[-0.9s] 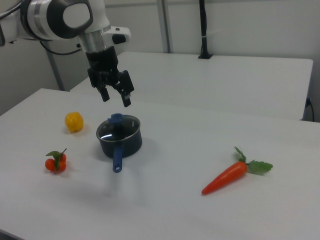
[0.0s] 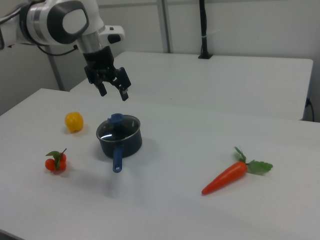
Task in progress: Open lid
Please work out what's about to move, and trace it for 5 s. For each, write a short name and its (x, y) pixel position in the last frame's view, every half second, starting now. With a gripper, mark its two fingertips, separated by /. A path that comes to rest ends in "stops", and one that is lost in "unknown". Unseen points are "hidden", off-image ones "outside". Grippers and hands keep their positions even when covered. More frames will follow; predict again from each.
glass lid with blue knob: (118, 127) (118, 127) (118, 127) (118, 127) (118, 127) (118, 127) (118, 126) (126, 121) (137, 128) (149, 153) (158, 172)
gripper: (126, 99)/(106, 95) (123, 105)/(103, 102) (123, 115)/(104, 112) (125, 120)/(106, 117) (123, 121)/(108, 118) (124, 122)/(109, 119) (122, 122)/(110, 119) (118, 113)/(106, 110) (152, 121)/(139, 117) (163, 153)/(151, 147) (162, 168)/(150, 162)

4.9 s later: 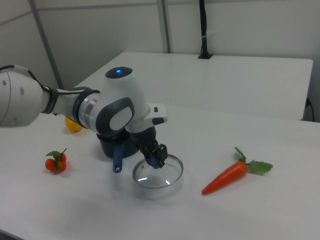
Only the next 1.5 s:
glass lid with blue knob: (158, 170) (158, 178) (158, 180) (159, 181)
gripper: (163, 165)/(150, 159) (162, 173)/(150, 166) (166, 176)/(150, 168) (166, 159)/(147, 150)

